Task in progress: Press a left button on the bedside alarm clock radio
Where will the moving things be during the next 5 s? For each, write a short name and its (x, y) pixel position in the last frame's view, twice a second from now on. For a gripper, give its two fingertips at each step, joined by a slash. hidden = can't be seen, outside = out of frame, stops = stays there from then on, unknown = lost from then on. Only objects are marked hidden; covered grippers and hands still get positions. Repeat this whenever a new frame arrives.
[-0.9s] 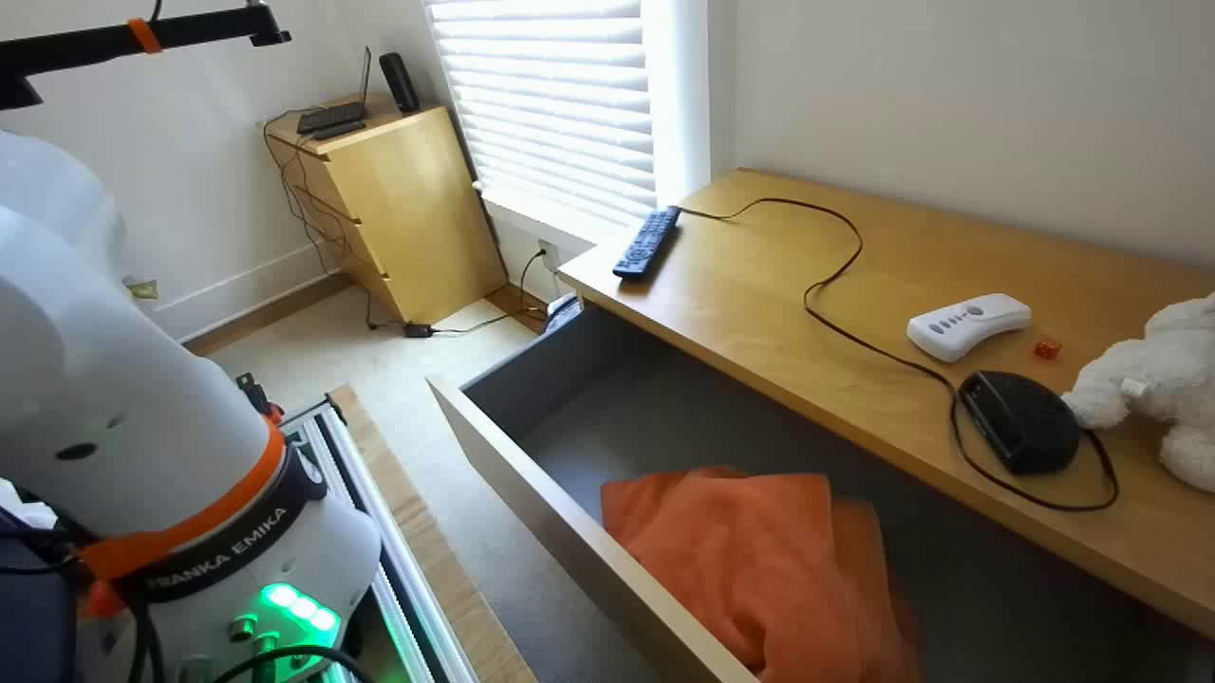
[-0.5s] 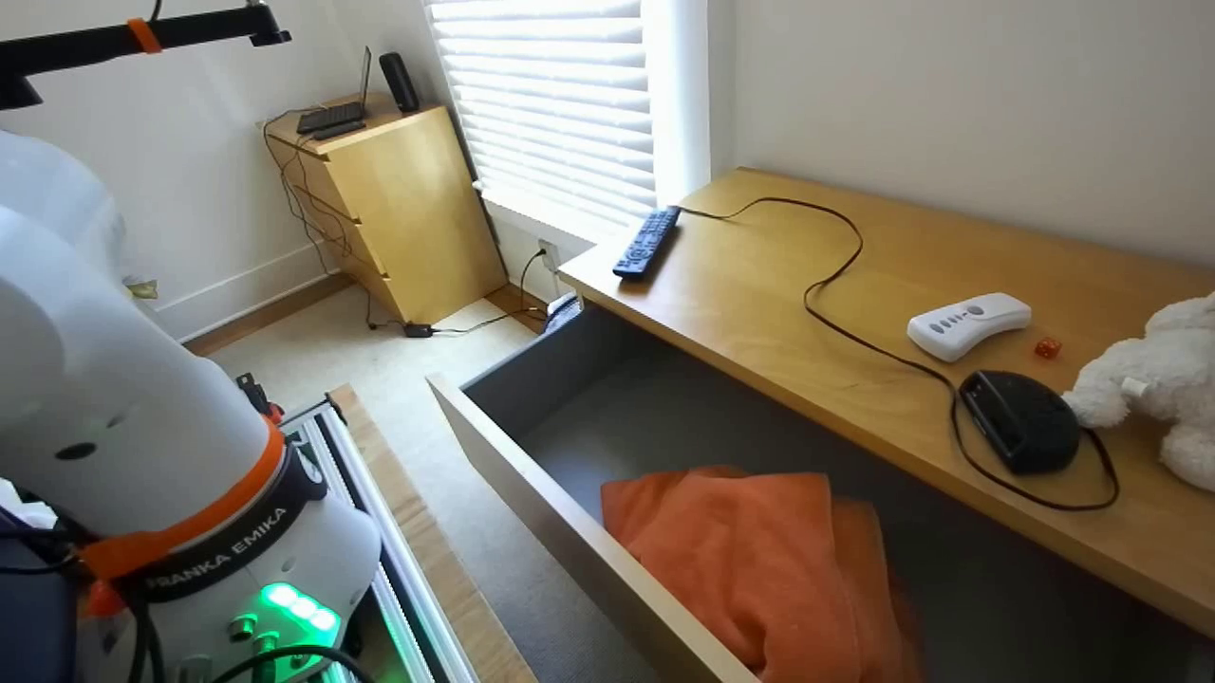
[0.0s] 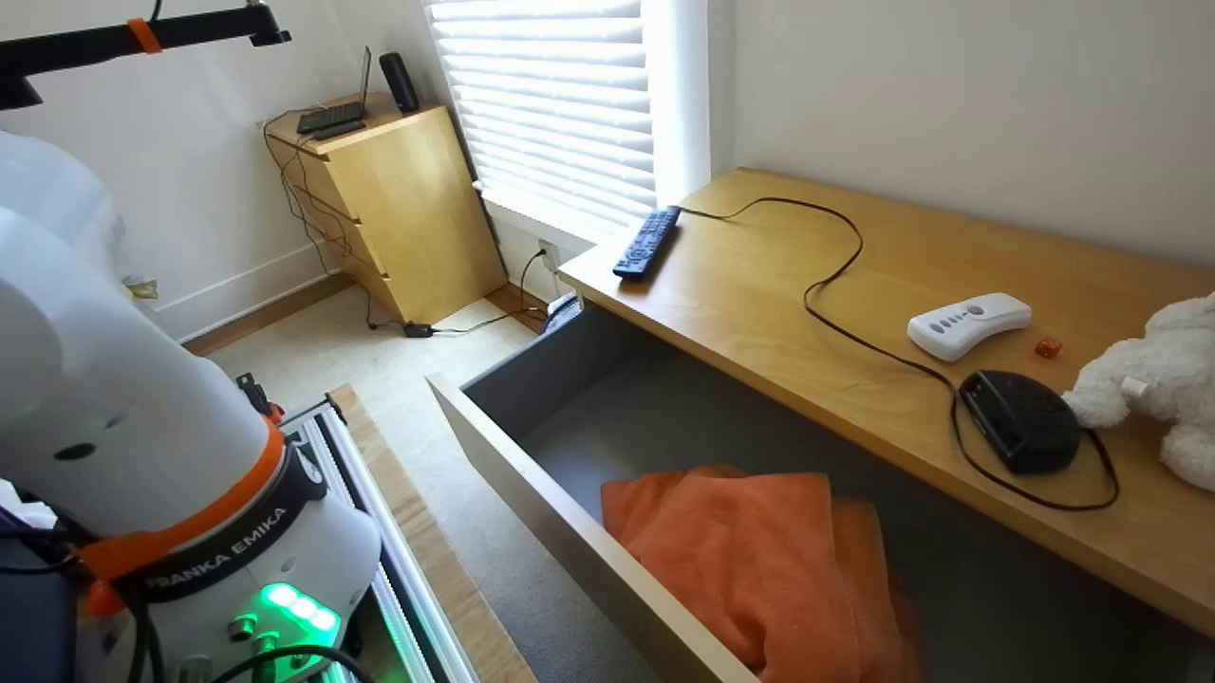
gripper: outside (708, 35)/(647, 1) (897, 129)/(827, 89) (988, 255)/(921, 196) (1022, 324)/(960, 253) (1026, 319)/(963, 249) (1037, 313)/(986, 262) (1040, 346)/(1028, 333) (1046, 362)/(1045, 361) (1044, 373)/(1044, 372) (1038, 373)/(1038, 373)

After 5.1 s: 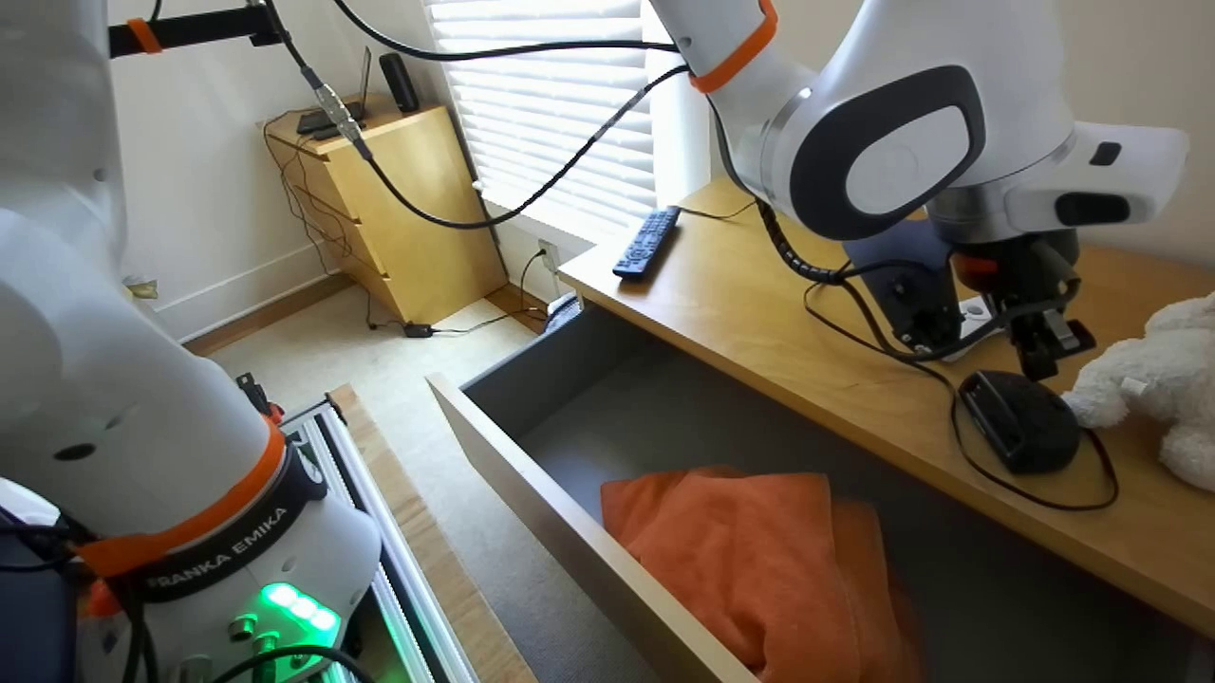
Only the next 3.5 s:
gripper: (1037, 373)/(1037, 372) (1025, 373)/(1025, 372) (1028, 373)/(1027, 372) (1030, 379)/(1030, 378) (1037, 382)/(1037, 382) (1041, 370)/(1040, 369) (1074, 339)/(1063, 329) (1052, 303)/(1001, 264)

